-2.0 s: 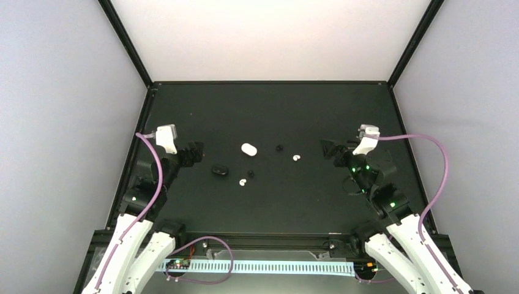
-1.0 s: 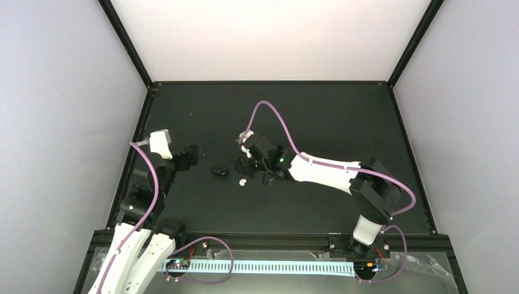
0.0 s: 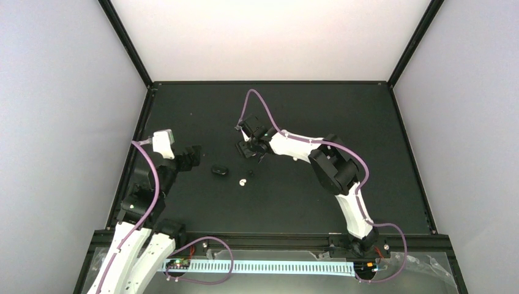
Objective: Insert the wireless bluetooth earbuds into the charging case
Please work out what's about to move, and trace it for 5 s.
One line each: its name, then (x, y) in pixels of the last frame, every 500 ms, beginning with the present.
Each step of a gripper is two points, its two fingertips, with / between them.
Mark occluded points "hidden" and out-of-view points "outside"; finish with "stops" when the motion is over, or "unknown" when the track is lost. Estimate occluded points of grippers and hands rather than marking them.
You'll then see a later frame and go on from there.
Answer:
white charging case: (249, 149) (249, 149) (249, 149) hidden hidden hidden (274, 157) (275, 168) (270, 171) (265, 170) (264, 169)
left gripper: (201, 147)/(200, 160) (201, 147)/(200, 160) (202, 147)/(200, 160) (201, 147)/(200, 160) (201, 147)/(200, 160) (211, 150)/(209, 164) (232, 156)/(230, 170) (254, 163)/(254, 172) (261, 166)/(260, 174) stops
right gripper: (238, 143)/(245, 158) (238, 144)/(245, 159) (237, 145)/(245, 158) (237, 146)/(245, 158) (240, 148)/(248, 160) (256, 150)/(261, 163) (272, 154)/(274, 166) (273, 164)/(273, 175) (269, 166)/(269, 178) (264, 166)/(265, 177) (263, 165)/(264, 177)

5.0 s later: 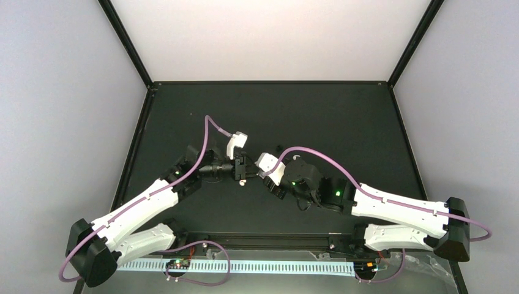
white charging case: (264, 169) (264, 167) (257, 159) (240, 166) (240, 173) (241, 176) (243, 175) (243, 172) stops
left gripper: (264, 166)/(262, 175) (264, 166)/(263, 173) (255, 155)/(257, 165) (239, 164)/(241, 174) (239, 170)/(241, 181) (240, 172)/(242, 183) (242, 171)/(246, 183) stops
right gripper: (263, 165)/(264, 177) (263, 162)/(260, 179) (291, 152)/(270, 170) (274, 147)/(260, 171) (258, 152)/(249, 178) (256, 157)/(248, 180) (253, 160)/(248, 180) (258, 155)/(249, 175) (260, 151)/(251, 173) (254, 156)/(248, 172) (252, 157)/(250, 167)

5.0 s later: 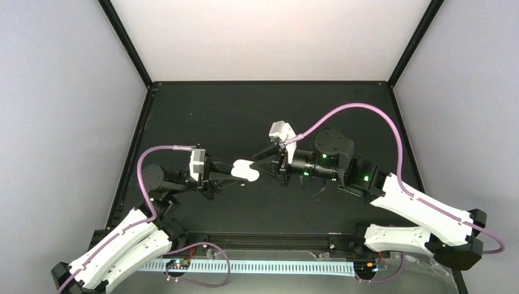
white charging case: (245, 171) (247, 168) (249, 164) (256, 156) (263, 151) (263, 153) (260, 155) (260, 154) (259, 154) (259, 155) (241, 166)
left gripper: (244, 169)/(247, 180) (245, 166)/(249, 178) (245, 162)/(252, 177) (245, 158)/(253, 178) (248, 149)/(254, 173) (252, 145)/(258, 169) (255, 147)/(262, 168) (257, 149)/(263, 167) (257, 151)/(263, 166) (256, 153)/(261, 166) (241, 166)/(246, 176)
right gripper: (252, 158)/(250, 166) (252, 158)/(252, 163) (256, 155)/(255, 159) (264, 149)/(262, 153) (271, 146)/(269, 151) (270, 149)/(269, 154) (268, 151)/(267, 156) (268, 151)/(266, 156) (268, 151)/(266, 156) (271, 149)/(266, 157) (293, 125)/(276, 147)

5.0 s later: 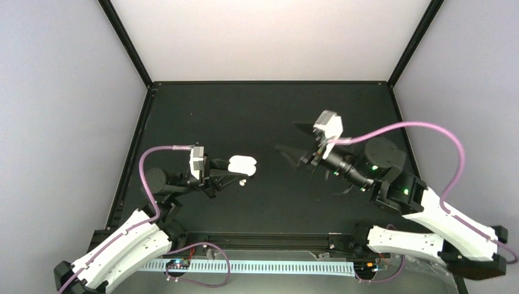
white charging case: (242, 166) (230, 170) (233, 172) (232, 175) (229, 179) (228, 183) stops
left gripper: (242, 166)/(247, 175) (233, 171)/(237, 181) (236, 172)/(240, 182) (234, 175)/(239, 185) (231, 180)/(235, 189) (230, 183)/(234, 192) stops
right gripper: (294, 124)/(275, 146) (290, 145)/(292, 158) (301, 147)/(299, 158) (299, 147)/(295, 158) (294, 145)/(290, 157) (274, 148)/(270, 160) (277, 146)/(273, 159) (298, 141)/(294, 153) (296, 144)/(292, 155) (294, 147)/(289, 158) (293, 149)/(288, 160)

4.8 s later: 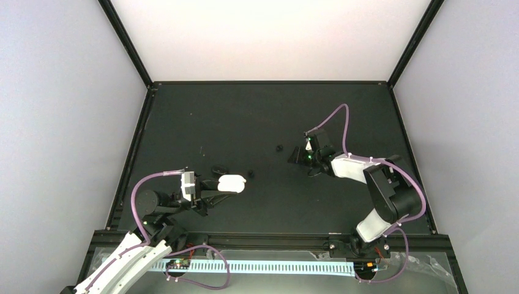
right gripper: (294, 150)/(288, 162) (292, 147)/(287, 158) (291, 147)/(287, 158) (290, 150)/(286, 161) (280, 149)/(276, 160) (283, 140)/(277, 151) (286, 135)/(281, 146) (288, 137)/(283, 148) (291, 141)/(286, 152) (293, 145)/(290, 155) (295, 149)/(293, 158)

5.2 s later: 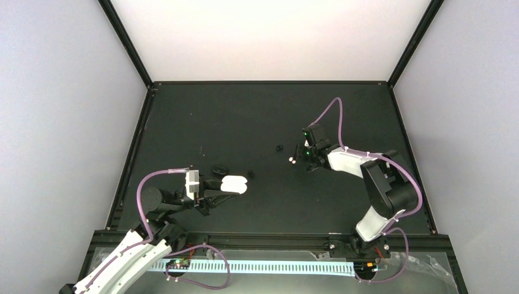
right gripper: (295, 149)/(293, 158) (293, 152)/(290, 162) (289, 153)/(287, 163) (291, 152)/(289, 161) (293, 151)/(292, 160) (292, 152)/(291, 161) (290, 152)/(289, 160) (287, 154)/(286, 162) stops

